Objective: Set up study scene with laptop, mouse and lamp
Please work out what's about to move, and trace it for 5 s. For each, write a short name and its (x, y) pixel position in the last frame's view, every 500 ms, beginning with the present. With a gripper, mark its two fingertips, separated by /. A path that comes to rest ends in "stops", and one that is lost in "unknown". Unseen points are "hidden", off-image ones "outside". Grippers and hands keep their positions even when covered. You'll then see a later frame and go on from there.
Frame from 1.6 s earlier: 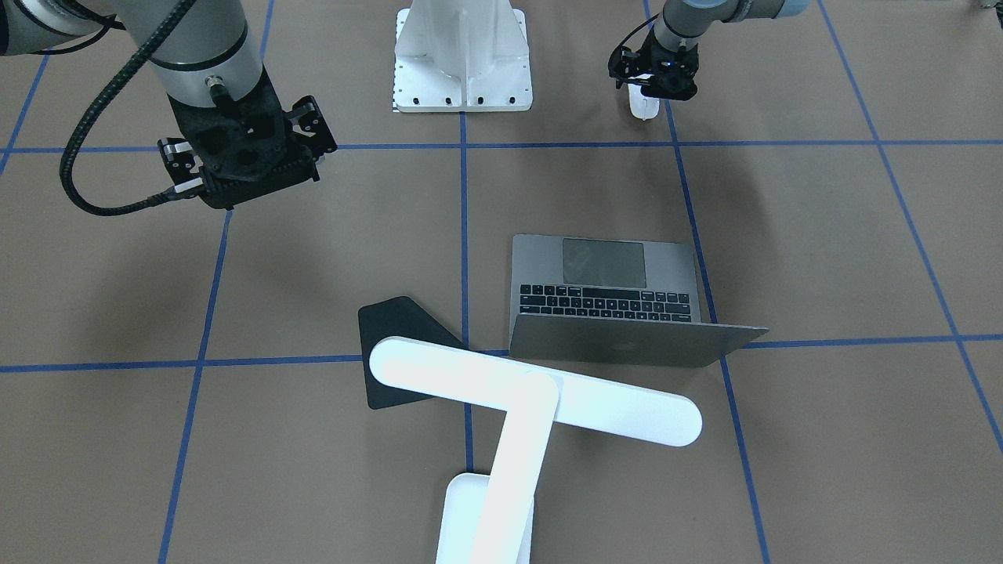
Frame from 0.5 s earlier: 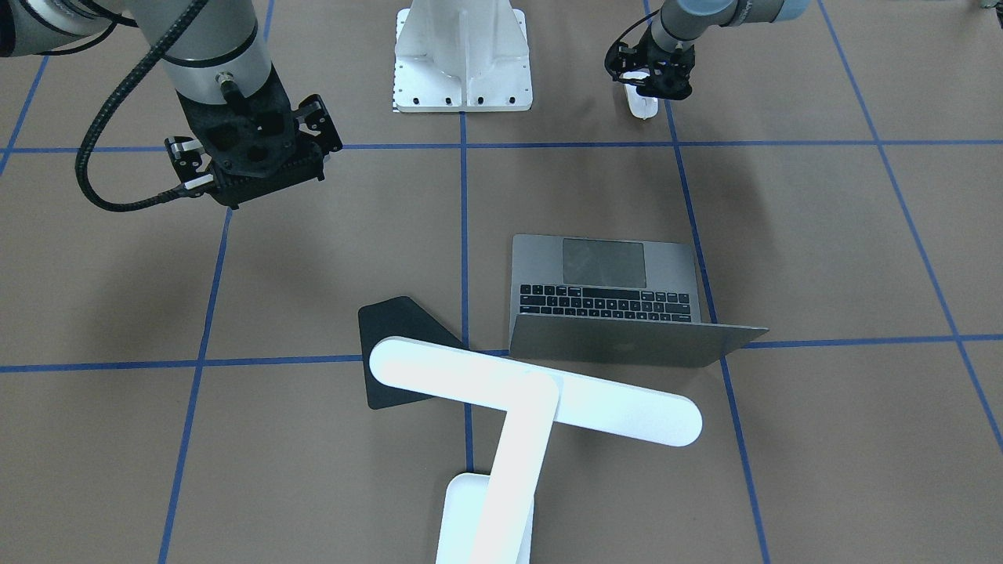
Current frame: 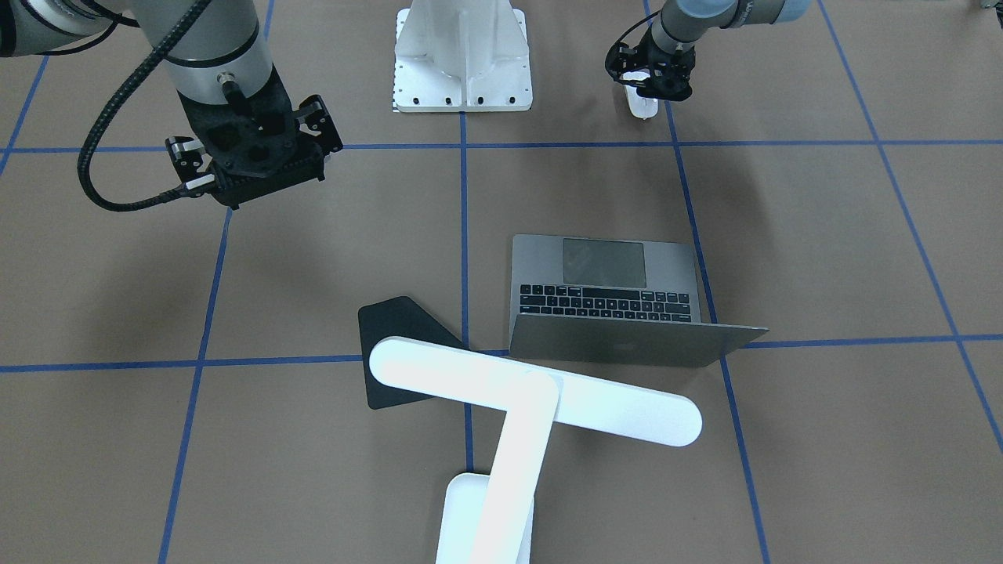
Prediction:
white computer mouse: (641, 99) (641, 99) (641, 99) (639, 98) (635, 97) (633, 97) (633, 97) (635, 103) (638, 113) (636, 124) (616, 136)
robot's left gripper: (659, 81)/(618, 76) (659, 83)/(619, 78) (659, 85)/(619, 79) (659, 88)/(621, 83) (651, 91)/(618, 86) (650, 91)/(619, 87) (648, 92)/(620, 87) (648, 92)/(620, 88) (652, 102)/(623, 98) (647, 118)/(617, 114) (635, 131)/(604, 126)
robot's right gripper: (315, 177)/(237, 203) (316, 177)/(239, 204) (317, 177)/(240, 203) (318, 177)/(241, 203) (317, 178)/(240, 204) (317, 178)/(240, 204) (317, 179)/(239, 205) (317, 178)/(239, 205) (309, 172)/(231, 199) (284, 181)/(203, 206) (244, 211)/(161, 237)

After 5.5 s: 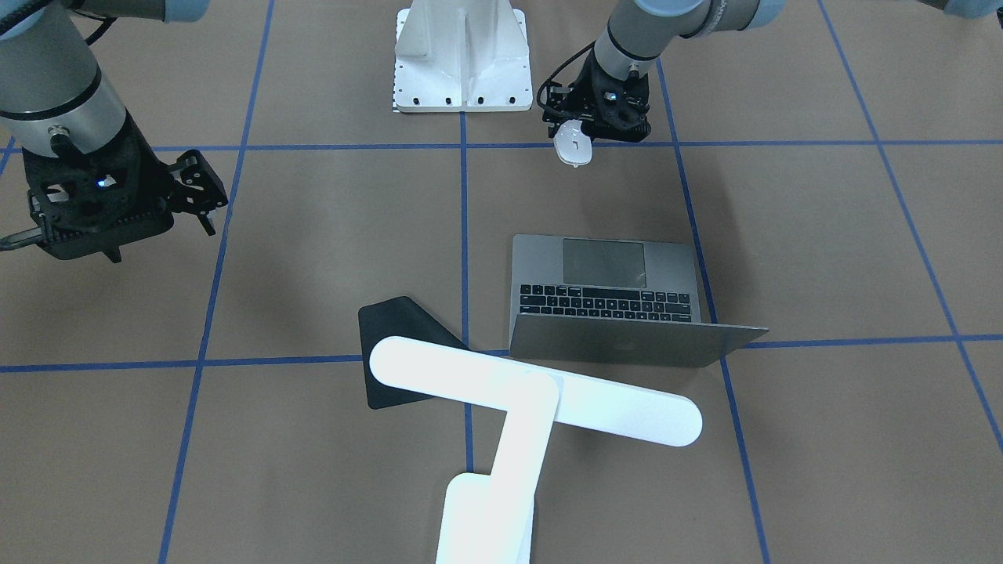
white computer mouse: (572, 144) (518, 162) (469, 191) (438, 245) (429, 286) (431, 304) (434, 321) (433, 328) (431, 339) (430, 352) (428, 365)
robot's left gripper: (589, 137)/(556, 132) (538, 155)/(503, 149) (485, 173)/(448, 169) (456, 235)/(417, 234) (446, 281)/(407, 282) (451, 294)/(412, 294) (451, 310)/(411, 311) (452, 319)/(412, 320) (452, 322)/(406, 322) (471, 316)/(411, 313) (523, 251)/(464, 247)
robot's right gripper: (209, 229)/(123, 254) (169, 240)/(79, 263) (144, 259)/(54, 282) (138, 264)/(48, 287) (136, 264)/(46, 287) (133, 265)/(42, 287) (131, 265)/(40, 287) (130, 266)/(38, 288) (128, 266)/(36, 288) (113, 269)/(18, 290) (62, 272)/outside

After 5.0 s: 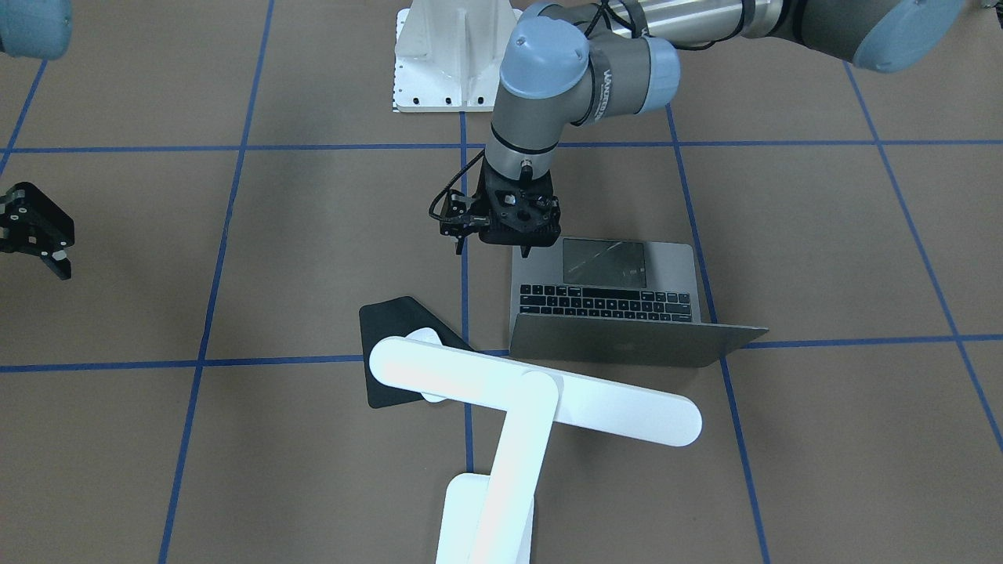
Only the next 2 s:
robot's left gripper: (521, 253)/(462, 249) (602, 202)/(543, 192) (775, 191)/(713, 177) (975, 210)/(908, 191) outside/(999, 192)
robot's right gripper: (63, 272)/outside outside outside outside outside

